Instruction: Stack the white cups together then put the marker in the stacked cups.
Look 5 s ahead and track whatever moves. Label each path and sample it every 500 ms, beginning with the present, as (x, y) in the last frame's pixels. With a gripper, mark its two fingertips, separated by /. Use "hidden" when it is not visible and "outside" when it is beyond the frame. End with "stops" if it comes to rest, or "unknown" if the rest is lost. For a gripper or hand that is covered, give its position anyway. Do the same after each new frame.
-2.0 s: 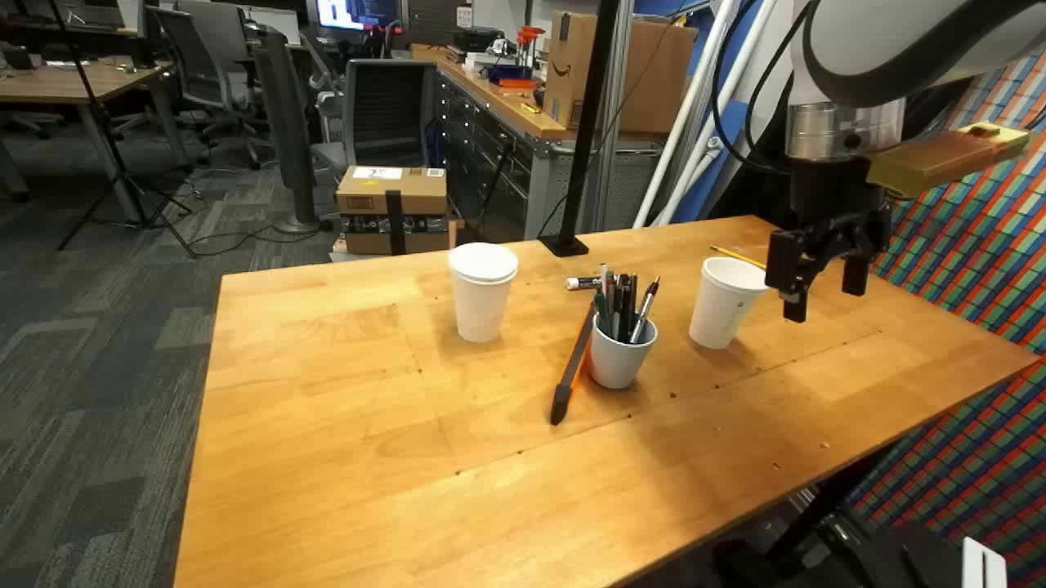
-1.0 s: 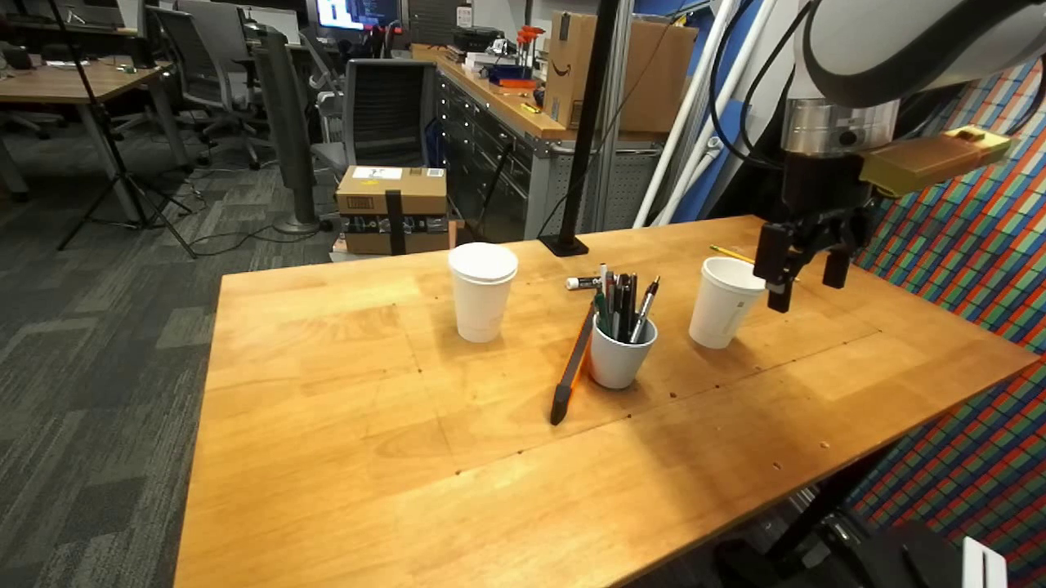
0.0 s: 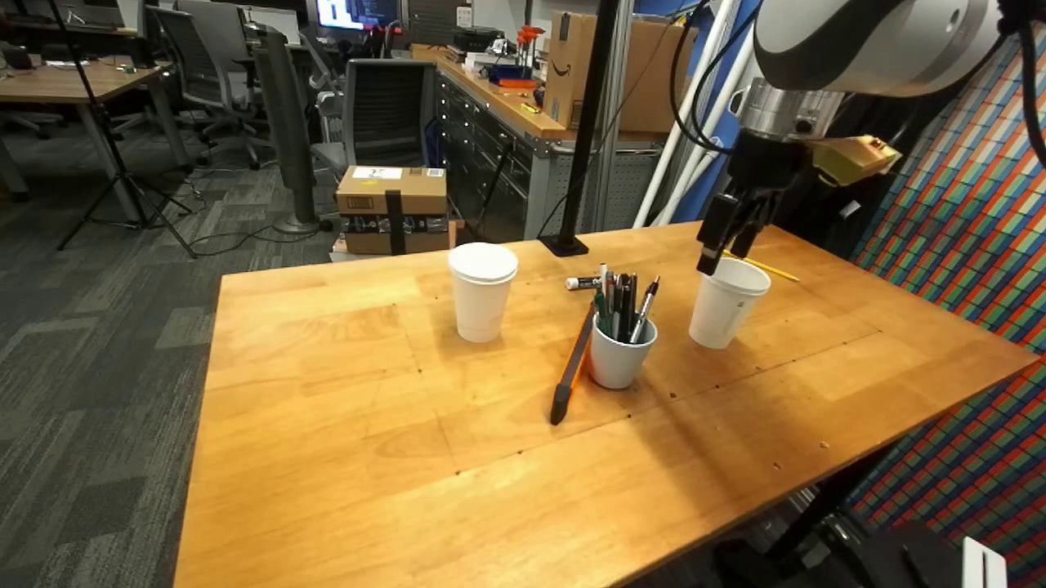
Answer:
white paper cup: (726, 302) (726, 302) (726, 302) (726, 302) (726, 300) (722, 294) (701, 268) (645, 229) (589, 204) (559, 168) (562, 145)
gripper: (738, 256)/(708, 273) (721, 268)/(696, 285) (724, 277)/(701, 294) (733, 287)/(712, 304) (727, 295)/(715, 306) (718, 301)/(717, 302) (694, 270)/(692, 272) (637, 233)/(635, 234) (578, 214)/(576, 216) (549, 178)/(548, 180) (551, 152)/(550, 154)

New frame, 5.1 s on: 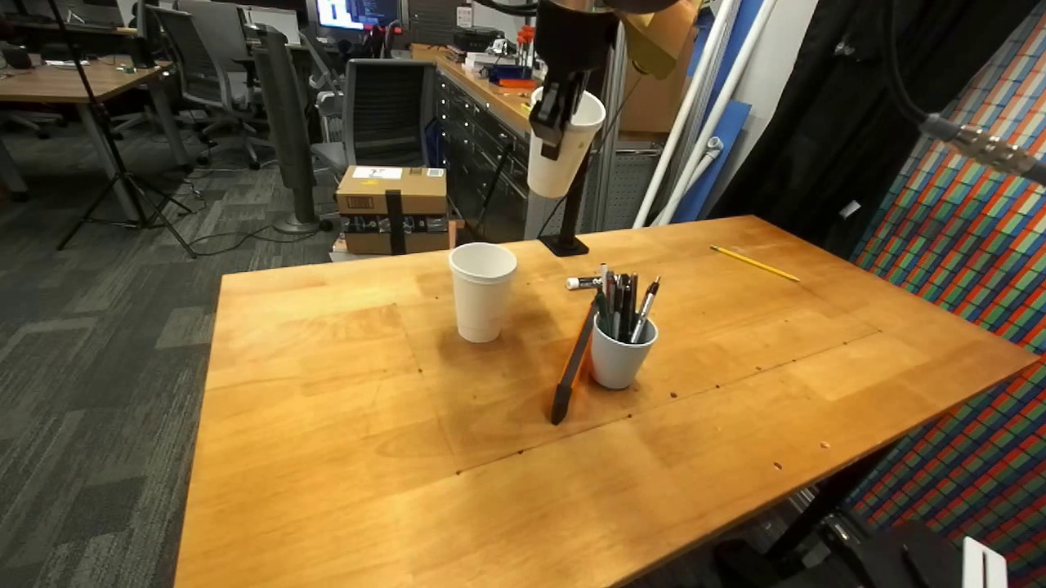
white paper cup: (562, 142) (558, 137) (537, 163) (508, 183) (479, 201) (488, 204) (492, 240) (485, 271) stops
gripper: (552, 151)/(551, 153) (546, 143)/(544, 145) (525, 164)/(523, 166) (474, 191)/(471, 192) (449, 206)/(447, 208) (474, 204)/(472, 206) (487, 209)/(485, 211) (494, 211)/(474, 231) (521, 194)/(491, 225) (563, 191)/(546, 218) (598, 209)/(595, 230)

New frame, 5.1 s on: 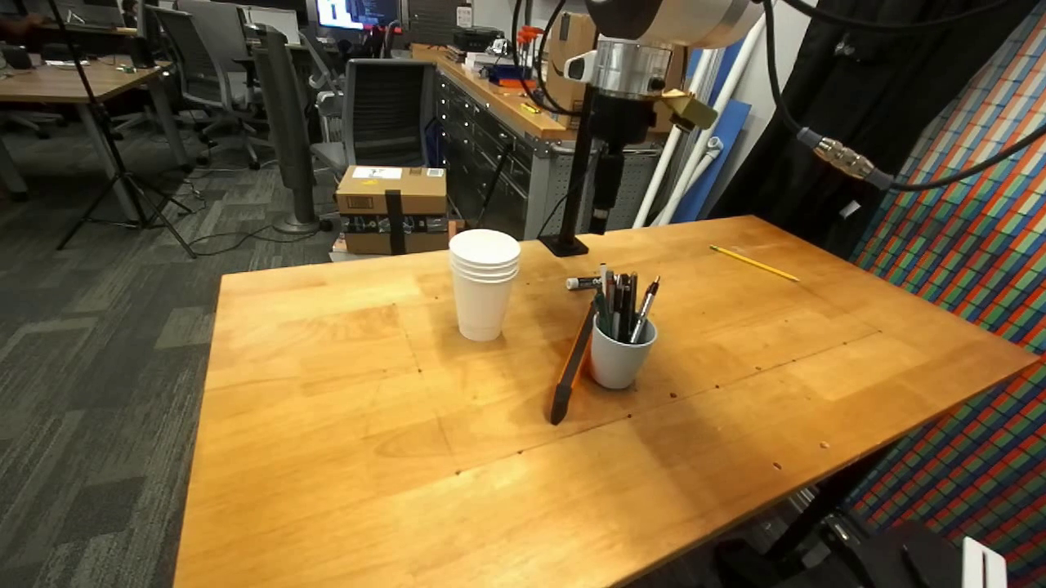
gripper: (600, 213)/(599, 233) (592, 237)/(606, 256) (584, 244)/(600, 266) (585, 266)/(601, 291) (578, 265)/(590, 294) (577, 263)/(587, 294) (583, 255)/(592, 286) (582, 243)/(590, 272) (600, 244)/(605, 272) (607, 255)/(609, 282) (605, 267)/(606, 293)

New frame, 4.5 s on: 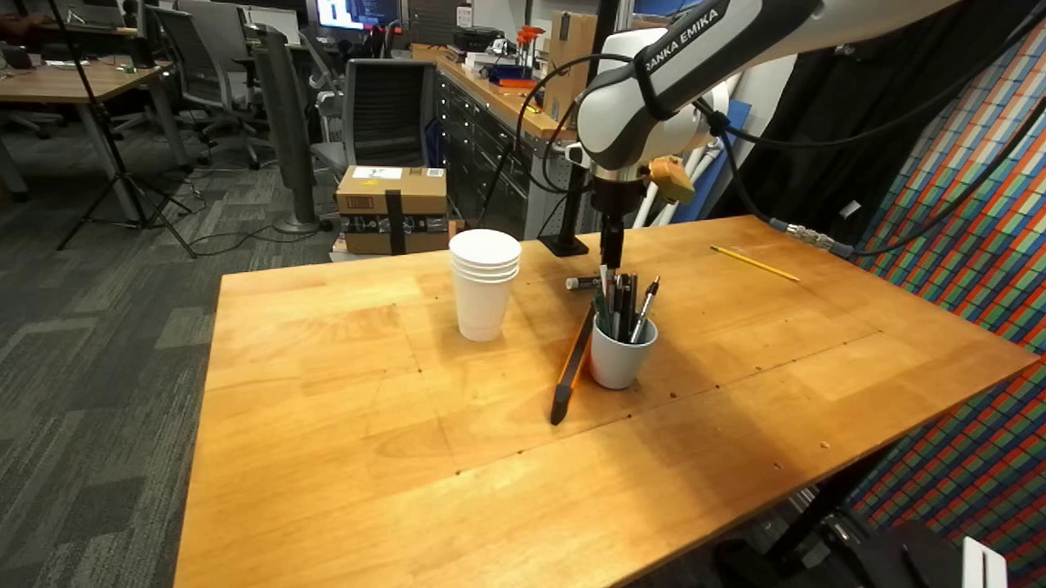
black and white marker: (598, 283) (598, 283) (598, 281) (596, 270) (593, 259) (587, 234) (575, 193) (561, 184) (540, 178) (512, 176) (480, 179)
gripper: (607, 255)/(609, 282) (605, 268)/(606, 294) (604, 280)/(603, 301) (601, 287)/(601, 293) (599, 279)/(598, 284) (589, 235)/(587, 241) (577, 189)/(573, 195) (564, 186)/(558, 190) (545, 183)/(537, 185) (520, 174)/(511, 174) (483, 186)/(474, 185)

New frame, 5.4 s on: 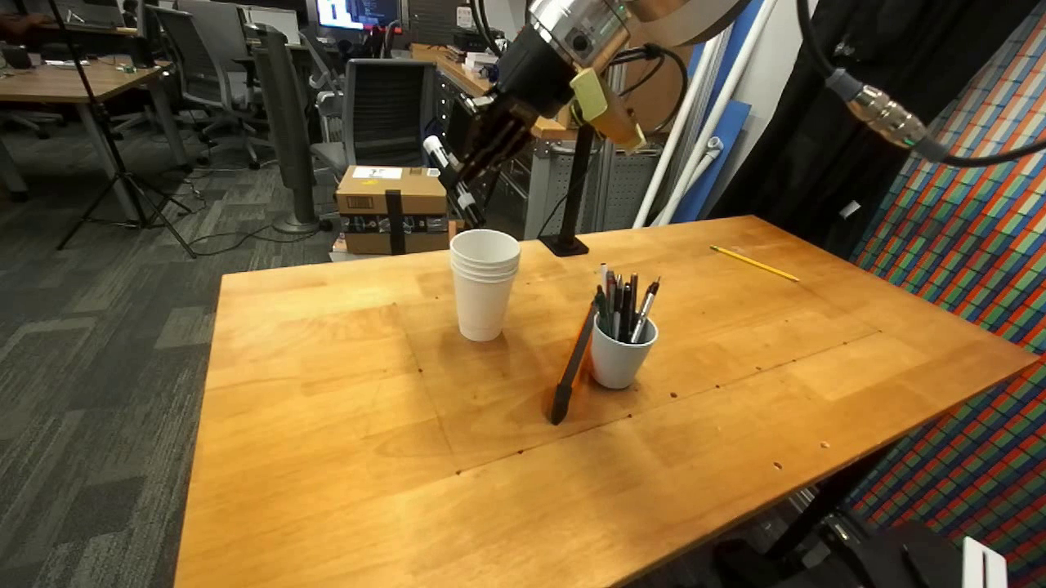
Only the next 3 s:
black and white marker: (454, 181) (455, 204) (456, 226) (471, 261) (479, 278) stops
gripper: (458, 188)/(448, 187) (456, 188)/(448, 188) (463, 205)/(454, 206) (478, 204)/(453, 210) (528, 209)/(496, 215) stops

